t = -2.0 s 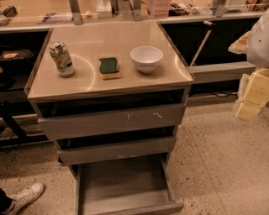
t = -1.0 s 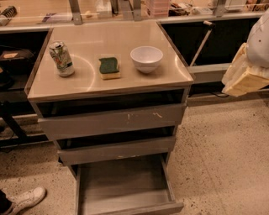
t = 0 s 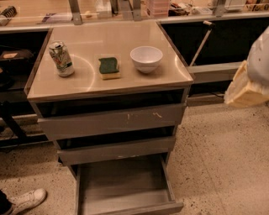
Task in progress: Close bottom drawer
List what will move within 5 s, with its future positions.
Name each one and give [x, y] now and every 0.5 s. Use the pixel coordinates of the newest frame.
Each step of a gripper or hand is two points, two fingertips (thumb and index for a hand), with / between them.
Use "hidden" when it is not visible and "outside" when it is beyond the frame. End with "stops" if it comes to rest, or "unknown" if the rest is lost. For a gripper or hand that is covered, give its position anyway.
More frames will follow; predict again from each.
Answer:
robot gripper with yellow fingers: [226, 104]/[224, 97] [229, 139]/[229, 131] [227, 162]/[228, 150] [211, 183]/[213, 171] [197, 193]/[200, 184] [195, 200]/[199, 192] [189, 210]/[192, 202] [187, 213]/[189, 209] [185, 213]/[187, 212] [182, 213]/[184, 213] [177, 213]/[179, 213]
human hand: outside [1, 165]/[4, 167] outside [1, 161]/[5, 158] outside [1, 166]/[4, 164] outside outside outside [0, 169]/[3, 169] outside

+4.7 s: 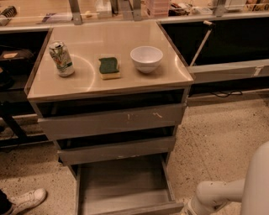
gray wooden drawer: [125, 187] [125, 187] [125, 187] [125, 187] [125, 186] [124, 185] [124, 182] [124, 180] [123, 178] [123, 176] [122, 175]
robot gripper with yellow fingers: [180, 213]/[182, 213] [176, 213]/[178, 213] [174, 213]/[176, 213] [171, 213]/[173, 213] [168, 213]/[170, 211] [167, 212]/[167, 208] [166, 207]/[165, 202] [164, 201]/[163, 197] [163, 197]/[162, 193] [162, 193]/[161, 188] [161, 191]/[161, 186]
human hand: outside outside outside [0, 165]/[3, 166] outside outside outside [0, 161]/[2, 162] [1, 152]/[4, 150] [1, 154]/[5, 151] [2, 167]/[6, 164]

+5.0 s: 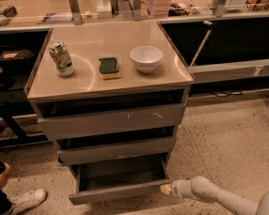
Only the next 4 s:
gray wooden drawer: [122, 175] [122, 175] [122, 174] [122, 173] [121, 170] [121, 168] [120, 164] [120, 162] [120, 162]
robot gripper with yellow fingers: [161, 191]/[161, 186] [161, 190]/[161, 185] [162, 189]/[161, 184] [162, 187]/[161, 183] [161, 183]/[161, 179] [159, 179]/[159, 175] [157, 174]/[156, 170] [155, 172]/[154, 168] [156, 173]/[156, 170]
human hand: [2, 167]/[6, 164] [3, 158]/[8, 154] outside outside outside [0, 113]/[2, 115] [0, 102]/[2, 101] outside outside

